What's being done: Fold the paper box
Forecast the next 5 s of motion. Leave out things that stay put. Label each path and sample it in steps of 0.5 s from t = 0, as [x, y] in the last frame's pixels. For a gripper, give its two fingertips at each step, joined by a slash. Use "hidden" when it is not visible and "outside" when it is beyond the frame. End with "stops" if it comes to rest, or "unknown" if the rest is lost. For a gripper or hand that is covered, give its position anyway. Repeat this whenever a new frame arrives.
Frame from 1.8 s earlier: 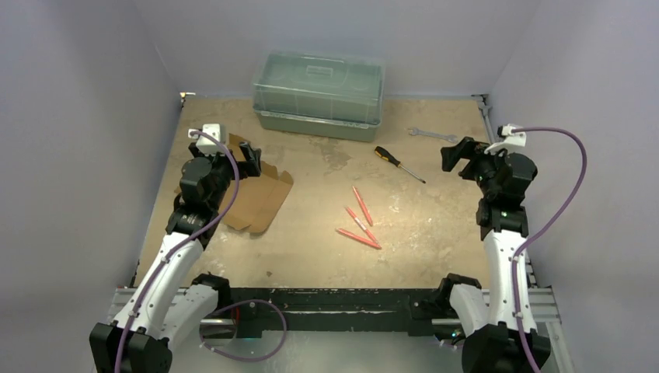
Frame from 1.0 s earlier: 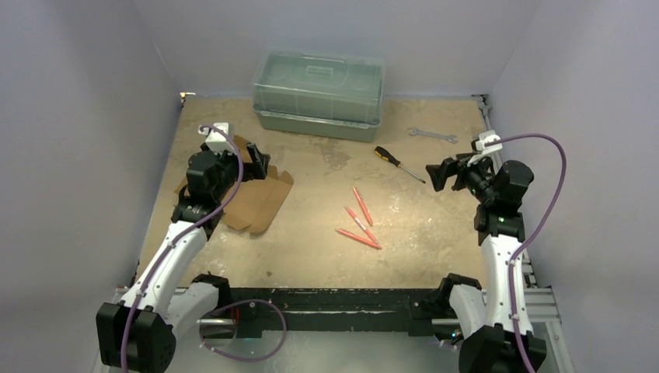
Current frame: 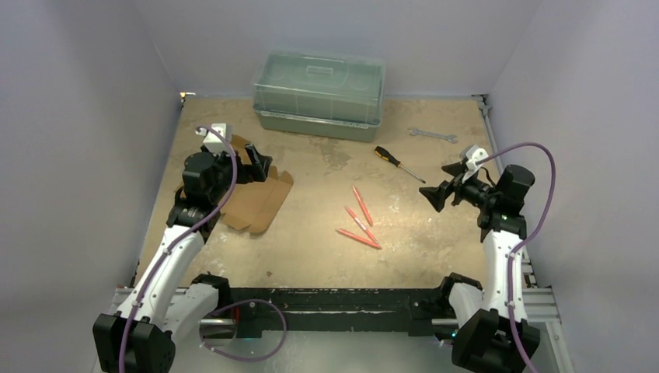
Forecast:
orange pen: [362, 206] [362, 206] [362, 206] [362, 206] [362, 206] [362, 206] [362, 206] [362, 206] [364, 205] [385, 192] [397, 185]
robot's left gripper: [241, 157]/[270, 158] [255, 158]/[281, 161] [255, 158]/[281, 164] [254, 158]/[280, 165] [253, 160]/[280, 164] [264, 167]/[288, 169] [262, 186]/[283, 181] [255, 187]/[280, 185] [255, 186]/[279, 185] [257, 185]/[281, 184] [265, 180]/[288, 182]
robot's right gripper: [420, 187]/[442, 167] [423, 187]/[445, 168] [423, 186]/[444, 169] [422, 185]/[440, 169] [423, 191]/[442, 171] [422, 194]/[442, 175] [374, 196]/[388, 179] [363, 197]/[370, 189] [360, 207]/[367, 199] [373, 196]/[375, 194] [393, 184]/[407, 173]

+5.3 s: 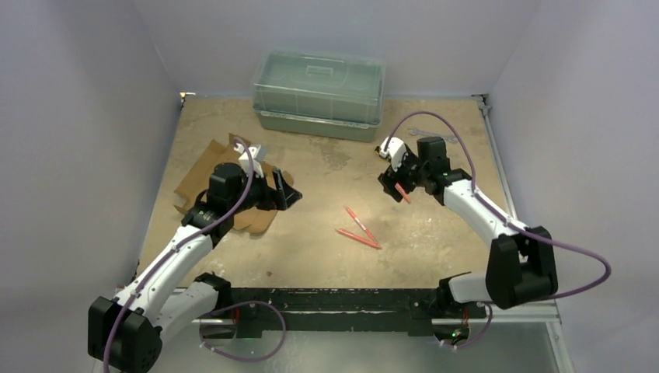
orange pen with white band: [362, 226] [362, 226] [367, 219] [382, 204] [395, 190] hidden [395, 190] hidden [395, 190] stops
orange pen: [358, 239] [358, 239] [358, 239] [358, 239] [358, 239] [359, 237] [372, 221] [389, 203] stops
robot's left gripper: [280, 192]/[300, 194] [286, 212]/[303, 212] [282, 213]/[298, 212] [281, 215]/[297, 213] [281, 214]/[296, 213] [281, 214]/[296, 212] [280, 214]/[295, 212] [280, 219]/[295, 218] [277, 206]/[294, 207] [260, 200]/[268, 205] [244, 216]/[249, 228]
robot's right gripper: [384, 190]/[398, 170] [362, 226]/[367, 208] [359, 224]/[364, 212] [384, 192]/[386, 191] [376, 191]/[387, 176] [356, 251]/[355, 229] [356, 223]/[357, 223] [379, 196]/[393, 182] [381, 199]/[396, 174] stops

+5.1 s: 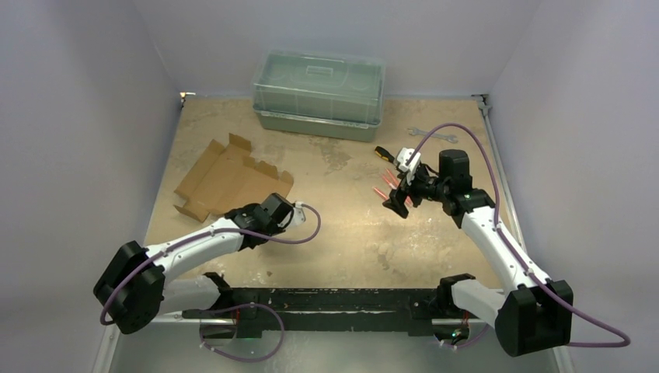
brown cardboard box blank: [233, 184] [233, 184] [233, 184] [232, 183] [244, 184] [282, 192] [312, 200] [322, 207] [327, 215] [338, 217] [349, 217]
robot's left gripper: [248, 214]/[252, 227] [256, 214]/[261, 229] [259, 217]/[262, 234] [258, 221]/[260, 231] [271, 211]/[272, 212] [332, 207]/[333, 208] [356, 221]/[357, 221] [368, 230]/[369, 231] [372, 229]/[373, 230] [364, 224]/[374, 229] [297, 192]/[325, 200]
robot's right gripper: [383, 203]/[397, 177] [383, 203]/[397, 178] [383, 204]/[397, 178] [383, 204]/[397, 178] [384, 204]/[397, 178] [381, 201]/[394, 182] [378, 186]/[391, 184] [365, 194]/[378, 192] [370, 196]/[374, 195] [375, 191]/[376, 191] [390, 185]/[390, 184]

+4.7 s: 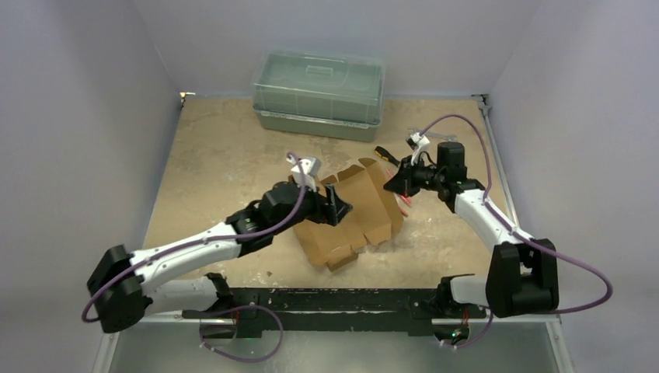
brown cardboard box blank: [346, 214] [352, 219] [354, 226] [356, 231] [358, 232] [362, 232] [359, 226] [360, 218] [364, 211] [369, 198] [367, 199]
robot's left gripper: [330, 200]/[352, 207] [288, 195]/[317, 202] [285, 194]/[311, 197] [290, 198]/[308, 201] [299, 201]/[318, 209] [309, 207]/[312, 208] [313, 195]/[314, 196] [319, 186]/[319, 187] [324, 181]/[324, 182] [317, 164]/[332, 180] [285, 190]/[309, 199]
robot's right gripper: [385, 185]/[385, 185] [391, 188]/[391, 188] [389, 192]/[390, 192] [390, 196]/[391, 195] [391, 194]/[391, 193] [394, 192]/[394, 192] [395, 191]/[395, 190] [393, 194]/[397, 186] [393, 191]/[395, 187] [398, 185]/[398, 185] [399, 187]/[399, 186]

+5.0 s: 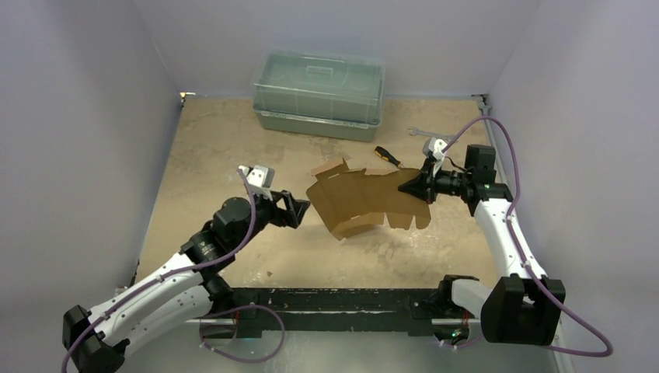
robot's left gripper: [284, 192]/[308, 201] [287, 196]/[309, 199] [305, 198]/[316, 201] [306, 204]/[314, 206] [302, 188]/[311, 190] [307, 138]/[319, 142] [316, 148]/[325, 153] [321, 168]/[328, 173] [321, 172]/[328, 176] [310, 170]/[319, 175] [280, 197]/[294, 197]
robot's right gripper: [399, 187]/[399, 186] [399, 186]/[399, 186] [399, 187]/[399, 186] [399, 187]/[399, 186] [399, 187]/[399, 186] [399, 187]/[399, 187] [400, 188]/[400, 188] [400, 188]/[401, 187] [401, 188]/[401, 188] [399, 179]/[399, 179] [379, 168]/[379, 167]

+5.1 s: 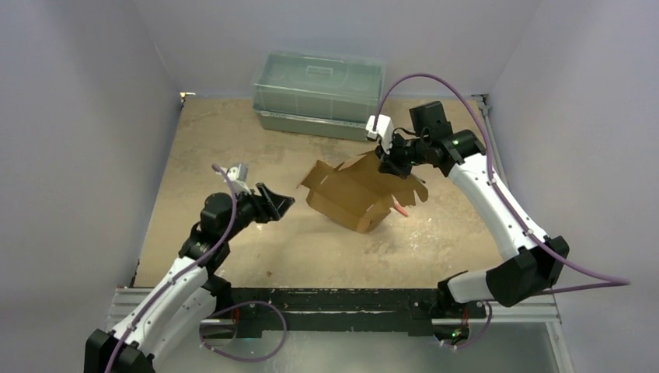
brown cardboard box blank: [361, 192] [361, 197] [360, 199] stops
robot's left gripper: [278, 199]/[293, 199] [297, 221]/[307, 219] [313, 218]/[321, 217] [325, 217]/[327, 217] [329, 214]/[330, 213] [328, 215]/[333, 213] [317, 212]/[330, 210] [306, 224]/[308, 224] [314, 230]/[315, 230] [324, 224]/[326, 224] [328, 220]/[333, 219]
robot's right gripper: [380, 169]/[380, 168] [379, 174]/[380, 174] [378, 175]/[379, 175] [374, 181]/[374, 181] [371, 187]/[371, 187] stops

